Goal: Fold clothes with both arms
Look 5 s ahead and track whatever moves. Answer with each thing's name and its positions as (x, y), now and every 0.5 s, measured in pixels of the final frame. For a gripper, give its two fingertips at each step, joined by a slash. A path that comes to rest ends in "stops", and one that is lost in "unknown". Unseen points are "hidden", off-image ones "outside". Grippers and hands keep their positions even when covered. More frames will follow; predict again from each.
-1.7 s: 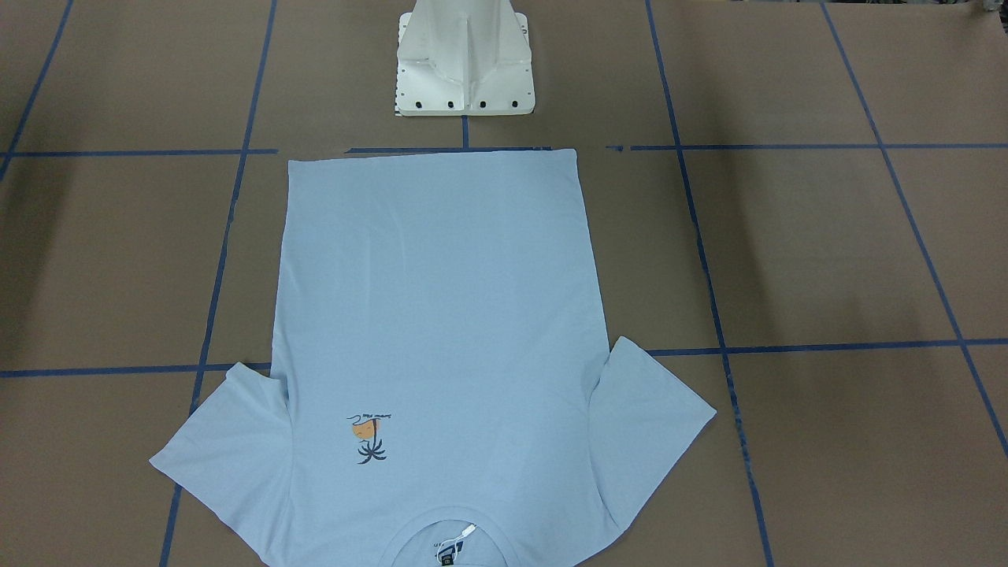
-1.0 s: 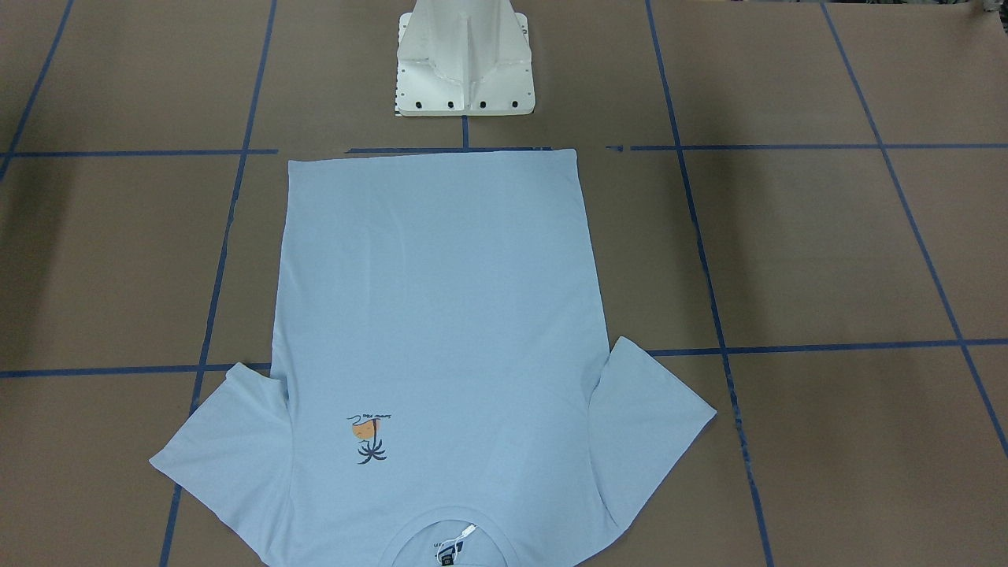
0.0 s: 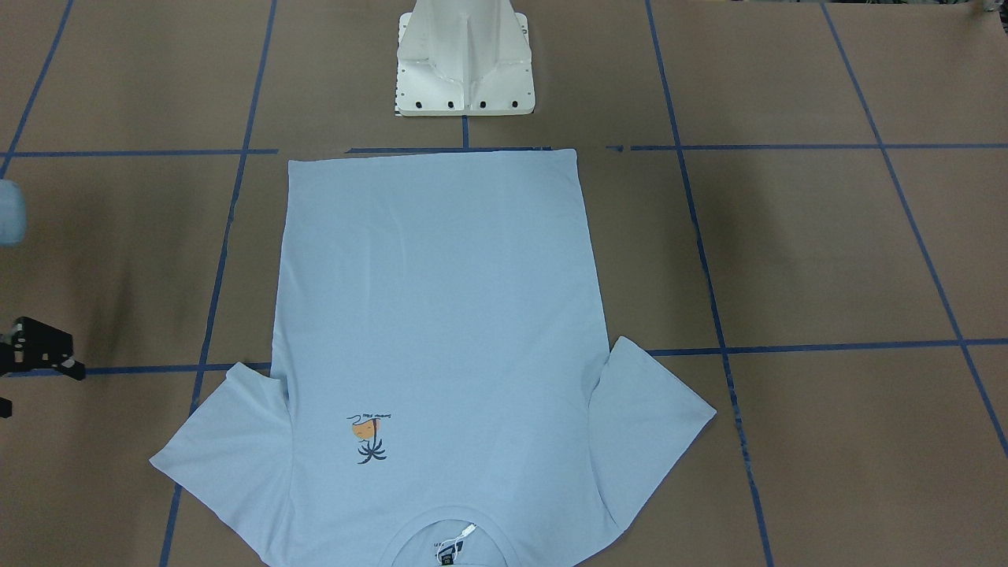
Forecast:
robot's right gripper: (75, 373)/(7, 407) (186, 420)/(120, 449) (187, 440)/(120, 465) (184, 450)/(118, 472) (194, 450)/(135, 470) (183, 456)/(151, 466) (179, 457)/(155, 465) (179, 457)/(157, 465) (172, 461)/(171, 461) (235, 461)/(234, 461) (354, 449)/(353, 449)

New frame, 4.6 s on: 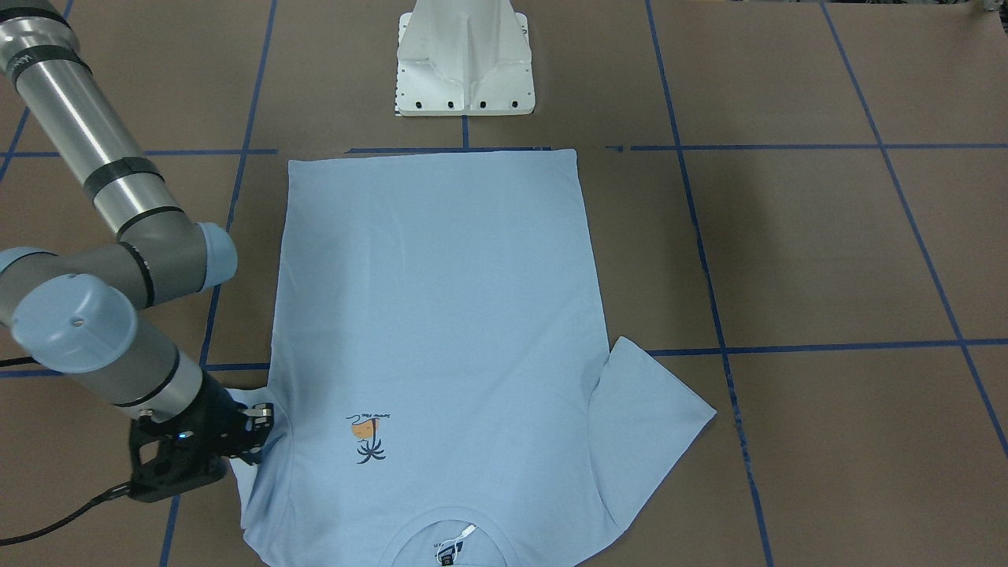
robot's left gripper: outside outside outside outside/(1000, 290) (939, 344)/(879, 336) (794, 372)/(741, 376) (742, 401)/(692, 410) (738, 415)/(691, 424) (733, 418)/(689, 426) (725, 417)/(683, 423) (717, 418)/(687, 423)
robot's right gripper: (261, 457)/(261, 457) (363, 453)/(362, 453) (389, 464)/(361, 470) (439, 452)/(372, 459) (399, 400)/(328, 400) (290, 342)/(218, 343) (260, 307)/(186, 313) (268, 307)/(195, 313) stops

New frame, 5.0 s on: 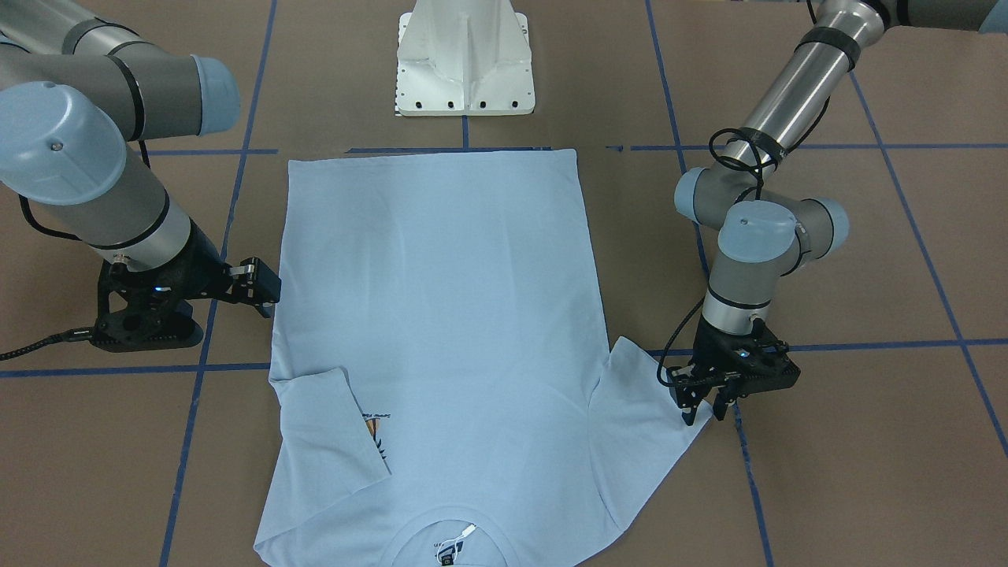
robot's left gripper: (715, 418)/(688, 423) (699, 419)/(691, 420) (660, 408)/(659, 408) (541, 421)/(539, 421) (518, 428)/(505, 430) (530, 419)/(473, 426) (569, 342)/(509, 344) (629, 238)/(570, 232) (638, 223)/(580, 216) stops
robot's right gripper: (267, 311)/(194, 316) (266, 315)/(193, 320) (266, 327)/(194, 333) (265, 328)/(193, 334) (263, 329)/(191, 335) (264, 327)/(193, 333) (289, 279)/(222, 282) (315, 200)/(262, 203) (306, 172)/(258, 175) (315, 167)/(267, 170) (326, 167)/(281, 168)

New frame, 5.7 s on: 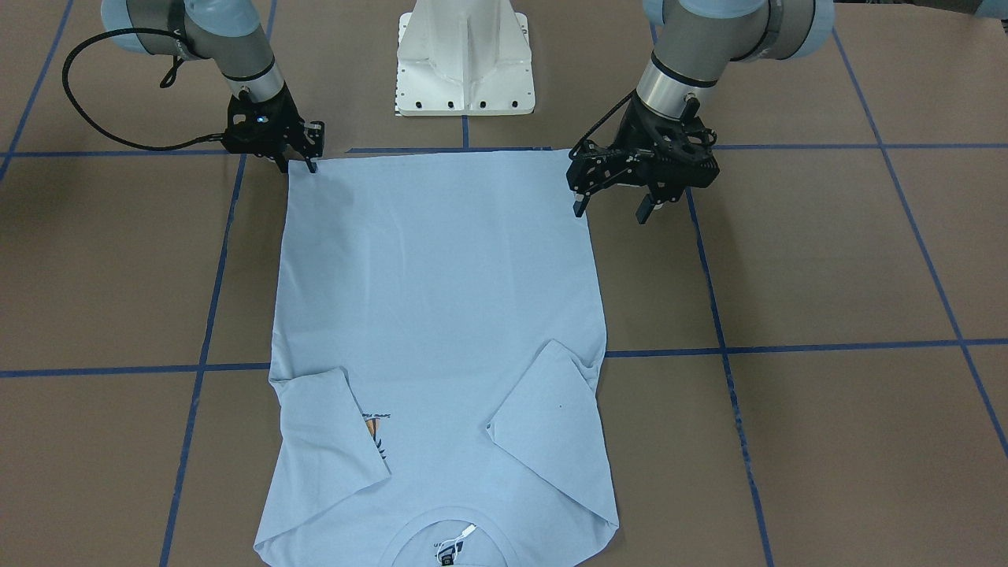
light blue T-shirt: (438, 370) (438, 370) (439, 369) (439, 369) (439, 369) (439, 369) (441, 366) (443, 362) (445, 357) (446, 332) (448, 297)
robot's left gripper: (637, 222)/(579, 215) (637, 223)/(580, 216) (632, 214)/(578, 210) (596, 166)/(550, 172) (583, 144)/(544, 154) (587, 153)/(552, 162) (586, 156)/(556, 165) (572, 160)/(565, 162) (568, 149)/(566, 150) (573, 99)/(571, 100) (579, 67)/(578, 67)
robot's right gripper: (314, 170)/(286, 170) (303, 170)/(299, 170) (309, 163)/(308, 163) (317, 151)/(316, 151) (319, 150)/(318, 150) (320, 150)/(319, 150) (319, 150)/(318, 150) (316, 151)/(315, 151) (319, 144)/(318, 144) (319, 109)/(318, 109) (307, 50)/(306, 51)

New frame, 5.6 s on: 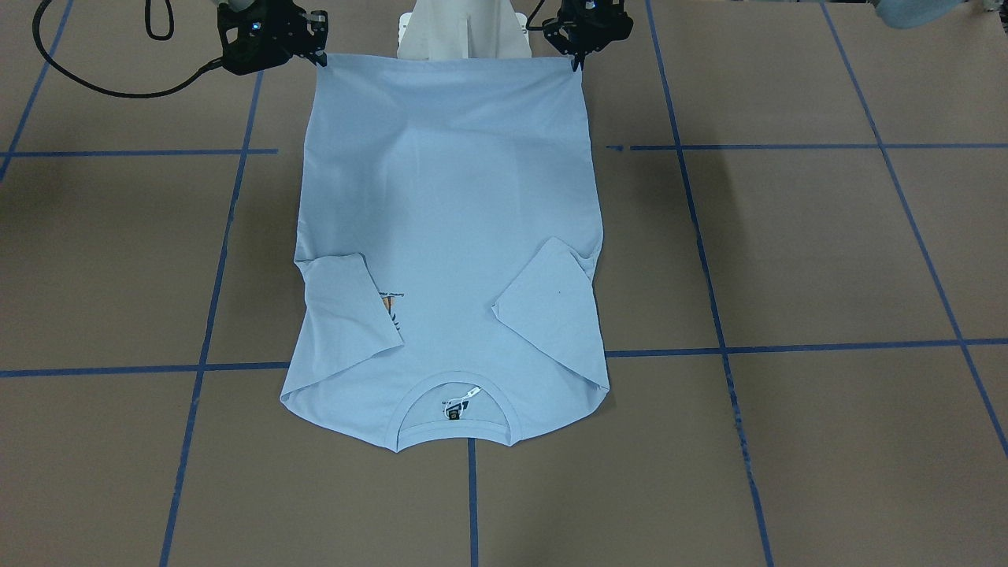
light blue T-shirt: (449, 254) (449, 286) (449, 311) (449, 322) (450, 329) (453, 333) stops
robot's left gripper: (577, 71)/(576, 71) (602, 118)/(600, 118) (611, 207)/(609, 207) (624, 264)/(622, 264) (626, 319)/(624, 319) (628, 345)/(626, 346) (641, 370)/(639, 370) (631, 380)/(629, 381) (624, 381)/(623, 381) (642, 373)/(605, 385) (648, 362)/(592, 378)
robot's right gripper: (324, 64)/(323, 64) (315, 140)/(314, 140) (303, 225)/(302, 225) (296, 285)/(295, 285) (294, 351)/(293, 351) (292, 401)/(291, 400) (286, 410)/(285, 410) (285, 410)/(284, 410) (291, 408)/(290, 407) (312, 410)/(278, 401) (324, 399)/(270, 389)

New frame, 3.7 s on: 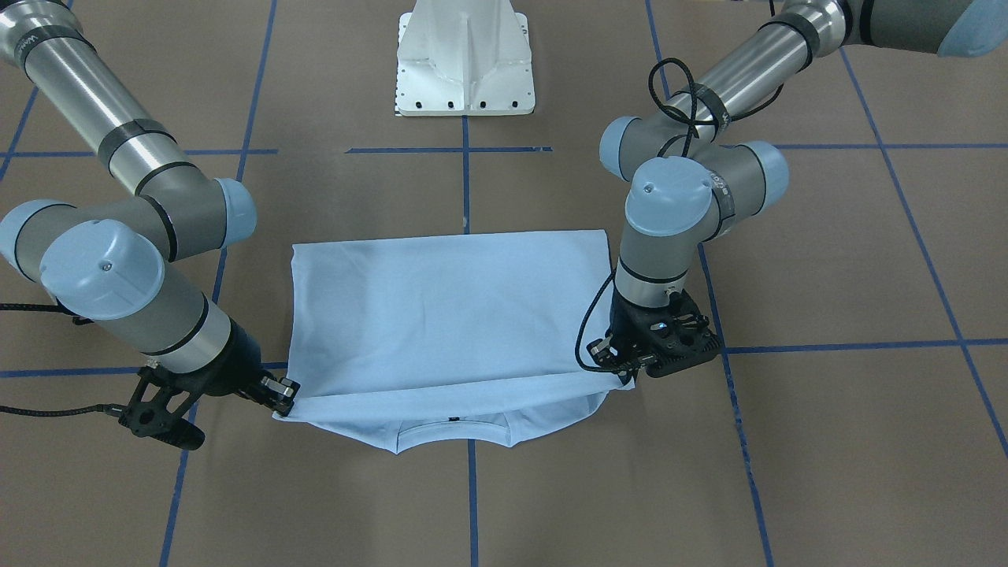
light blue T-shirt: (454, 337) (455, 337) (456, 337) (457, 337) (457, 337) (457, 337) (457, 337) (457, 337) (457, 337) (443, 321) (423, 298)
robot's left gripper: (627, 381)/(625, 381) (629, 379)/(617, 383) (651, 366)/(596, 383) (646, 350)/(589, 364) (649, 326)/(591, 338) (643, 299)/(584, 309) (641, 294)/(583, 304) stops
robot's right gripper: (288, 409)/(286, 408) (299, 409)/(287, 406) (322, 408)/(271, 396) (325, 377)/(272, 370) (332, 318)/(281, 317) (340, 269)/(291, 272) (330, 258)/(282, 260) (332, 254)/(287, 255) (322, 255)/(304, 255) (306, 243)/(306, 243) (309, 185)/(308, 185)

